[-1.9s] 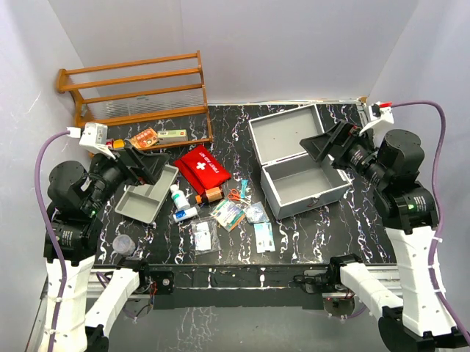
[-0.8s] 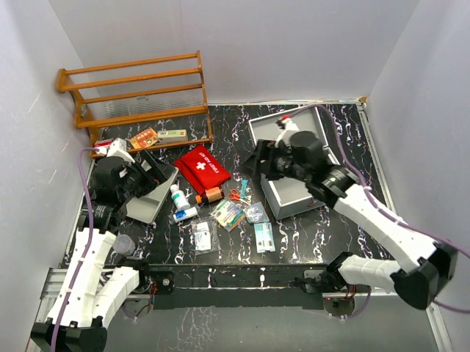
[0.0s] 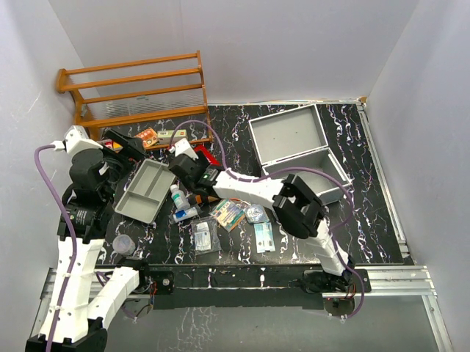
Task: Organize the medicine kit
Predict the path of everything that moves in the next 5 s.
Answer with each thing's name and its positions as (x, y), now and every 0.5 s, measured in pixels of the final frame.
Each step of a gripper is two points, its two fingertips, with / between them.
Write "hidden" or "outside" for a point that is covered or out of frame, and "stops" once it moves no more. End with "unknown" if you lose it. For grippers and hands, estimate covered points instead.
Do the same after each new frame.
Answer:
red first aid pouch: (203, 169) (205, 168) (208, 167) (209, 166) (210, 166) (203, 163) (195, 168) (194, 176) (192, 180) (189, 178) (186, 171)
robot's left gripper: (120, 156)/(139, 137) (120, 155)/(141, 136) (119, 153)/(141, 135) (120, 154)/(141, 135) (121, 154)/(142, 135) (122, 154)/(143, 135) (136, 159)/(156, 141) (169, 193)/(180, 181) (175, 184)/(180, 178) (175, 177)/(176, 177) (173, 165)/(173, 165)
robot's right gripper: (193, 177)/(207, 169) (197, 180)/(208, 172) (203, 177)/(209, 172) (203, 170)/(207, 166) (206, 170)/(210, 166) (208, 162)/(209, 161) (204, 150)/(206, 149) (205, 178)/(207, 177) (198, 176)/(200, 176) (195, 176)/(197, 176) (192, 169)/(208, 170)

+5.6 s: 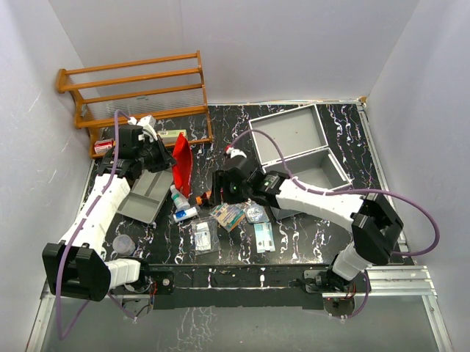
red first aid pouch: (182, 164) (182, 164) (181, 166) (181, 166) (180, 166) (185, 166) (187, 166) (189, 169) (187, 167) (189, 171) (190, 174)
clear bag of white gauze: (205, 235) (205, 235) (205, 235) (207, 233) (222, 214) (211, 182) (197, 156) (194, 166) (191, 171) (191, 175) (191, 178)
robot's left gripper: (175, 161)/(176, 161) (175, 162)/(176, 161) (174, 162)/(175, 162) (174, 163)/(174, 163) (173, 162)/(174, 162) (176, 160)/(177, 160) (181, 161)/(182, 161) (183, 164)/(183, 164) stops
robot's right gripper: (210, 200)/(225, 198) (211, 229)/(220, 228) (211, 232)/(218, 231) (214, 230)/(215, 230) (219, 211)/(220, 211) (216, 184)/(218, 185) (194, 155)/(196, 156) (190, 161)/(191, 161) (187, 168)/(197, 169) (189, 168)/(197, 168) (199, 167)/(202, 167)

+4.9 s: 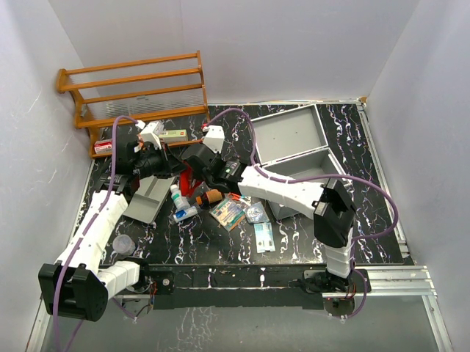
red first aid pouch: (190, 174) (189, 173) (187, 172) (186, 172) (185, 172) (182, 170) (183, 166) (182, 164) (173, 161) stops
clear bag of white gauze: (192, 178) (190, 177) (189, 176) (187, 176) (187, 176) (183, 175) (183, 172) (182, 170) (173, 167) stops
robot's left gripper: (186, 165)/(187, 165) (182, 165)/(183, 165) (179, 164)/(180, 164) (180, 164)/(181, 164) (179, 163)/(179, 163) (172, 161)/(173, 161) (172, 161)/(173, 161) (171, 160)/(172, 160) (161, 156)/(161, 156) stops
robot's right gripper: (197, 167)/(202, 168) (198, 168)/(200, 168) (195, 168)/(202, 168) (184, 166)/(186, 166) (187, 169)/(192, 170) (188, 170)/(197, 171) (207, 166)/(219, 167) (236, 205)/(250, 201) (222, 218)/(233, 211) (227, 218)/(230, 216) (224, 220)/(226, 219)

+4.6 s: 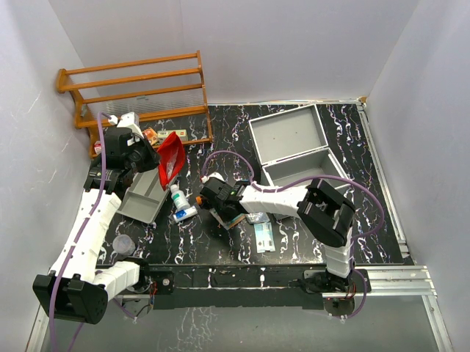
red first aid pouch: (171, 160) (171, 159) (174, 158) (179, 158) (187, 158) (192, 157) (192, 153) (189, 155) (187, 161) stops
clear bag of white gauze: (171, 166) (171, 165) (174, 164) (180, 165) (189, 167) (194, 166) hidden hidden hidden hidden hidden
colourful bandage packet: (228, 214) (224, 215) (214, 199) (199, 166) (186, 146) (184, 140) (183, 146) (188, 148) (190, 159) (192, 166) (193, 167)
robot's left gripper: (159, 155)/(160, 155) (159, 155)/(160, 155) (161, 154)/(162, 154) (170, 152)/(170, 152) (177, 153)/(178, 152) (182, 152)/(182, 151) (182, 149)/(182, 149) (180, 150)/(181, 150) (179, 158)/(179, 158) stops
robot's right gripper: (227, 218)/(229, 216) (222, 220)/(224, 219) (215, 206)/(217, 205) (199, 169)/(201, 169) (183, 146)/(184, 147) (182, 140)/(183, 140) (181, 149)/(182, 149) (182, 151)/(188, 151) (188, 163)/(203, 167) (191, 164)/(203, 168) (199, 170)/(201, 171)

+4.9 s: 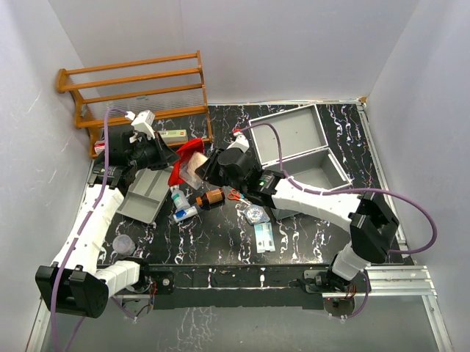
red first aid pouch: (186, 161) (186, 160) (186, 161) (187, 167) (186, 168) (187, 168) (189, 169) (189, 172) (190, 171) (197, 184) (205, 203)
colourful bandage packet: (193, 169) (192, 159) (192, 155) (192, 164) (190, 167) (190, 169) (191, 170) (192, 169) (193, 166) (202, 178) (209, 197)
robot's left gripper: (179, 156)/(180, 156) (178, 156)/(179, 156) (179, 157)/(180, 157) (179, 159)/(180, 159) (180, 159)/(181, 159) (183, 160)/(183, 160) (184, 162)/(185, 162) (183, 162)/(183, 162) (182, 165)/(183, 164) (191, 175)/(191, 175) (199, 195)/(199, 195)
robot's right gripper: (197, 170)/(203, 171) (197, 163)/(198, 163) (193, 155)/(195, 156) (196, 162)/(198, 163) (192, 161)/(194, 161) (193, 159)/(196, 159) (194, 156)/(196, 156) (189, 155)/(200, 156) (220, 167)/(236, 168) (244, 201)/(261, 199) (249, 215)/(261, 213)

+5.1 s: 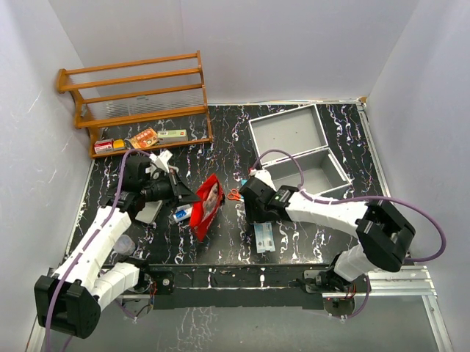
red first aid pouch: (206, 207) (208, 211) (206, 213) (205, 213) (202, 216) (203, 215) (205, 209) (207, 203) (208, 196) stops
colourful bandage packet: (211, 201) (212, 206) (209, 209) (209, 210) (208, 212) (208, 211) (210, 205) (212, 199) (213, 194) stops
light blue flat sachet: (264, 237) (264, 237) (261, 237) (259, 236) (258, 236) (250, 227) (233, 202) (216, 176) (208, 168) (211, 171) (210, 175)
brown medicine bottle: (210, 196) hidden (207, 191) (205, 187) (205, 186) (206, 186) hidden hidden hidden hidden hidden
robot's left gripper: (200, 198)/(200, 198) (202, 204)/(202, 204) (200, 206)/(201, 206) (201, 207)/(201, 207) (199, 209)/(199, 208) (198, 209)/(199, 209) (199, 204)/(199, 204) (202, 194)/(203, 194) (205, 189)/(205, 188) stops
robot's right gripper: (250, 218)/(263, 216) (258, 235)/(269, 233) (257, 237)/(265, 235) (254, 233)/(265, 230) (251, 237)/(260, 234) (251, 235)/(252, 235) (236, 213)/(238, 213) (215, 176)/(217, 176) (206, 168)/(208, 167) (210, 171)/(211, 171) (208, 177)/(209, 176)

